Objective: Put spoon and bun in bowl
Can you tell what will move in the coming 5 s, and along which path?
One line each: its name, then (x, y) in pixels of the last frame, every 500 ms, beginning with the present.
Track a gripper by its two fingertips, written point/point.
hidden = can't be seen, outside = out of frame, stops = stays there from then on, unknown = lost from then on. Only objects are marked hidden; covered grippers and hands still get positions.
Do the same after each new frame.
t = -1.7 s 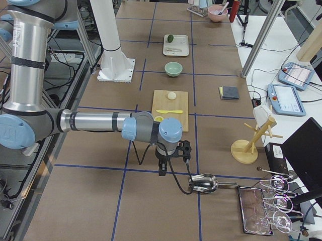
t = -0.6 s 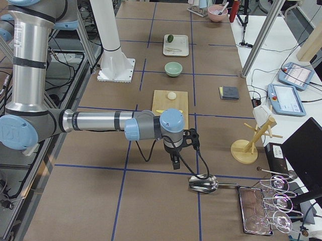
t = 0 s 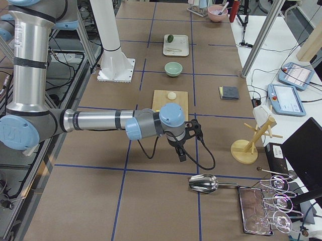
left gripper: (183, 161)/(183, 159) (182, 162)/(181, 160) (181, 163)/(180, 161) (180, 164)/(180, 162) stops
right gripper: outside outside outside (183, 40)/(183, 38) (181, 46)/(181, 44) (178, 51)/(178, 49) (178, 52)/(178, 50) (178, 51)/(178, 50) (179, 51)/(179, 49) (179, 50)/(179, 48) (181, 54)/(181, 53)

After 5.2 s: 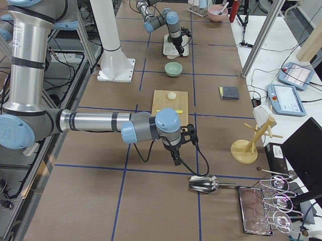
white spoon: (176, 56) (176, 60) (177, 64) (178, 67) hidden hidden hidden hidden hidden hidden (178, 67)
left gripper: (178, 165)/(178, 163) (179, 164)/(178, 162) (179, 162)/(179, 160) (180, 156)/(180, 154) (182, 130)/(182, 127) (184, 104)/(184, 101) (177, 100)/(177, 97) (170, 97)/(170, 94) stops

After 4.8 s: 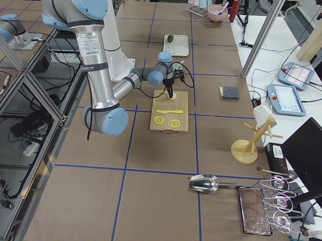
round white bun: (172, 95) (172, 95) (172, 95) (173, 89) (174, 76) (175, 67) (175, 69) (175, 71) hidden hidden hidden
left gripper: (171, 98)/(171, 94) (171, 97)/(171, 93) (171, 96)/(171, 92) (172, 89)/(172, 86) (173, 76)/(173, 73) (174, 66)/(174, 64) (178, 70)/(178, 67) (182, 73)/(182, 70) (202, 93)/(204, 90) (195, 119)/(196, 116) (182, 146)/(183, 143)

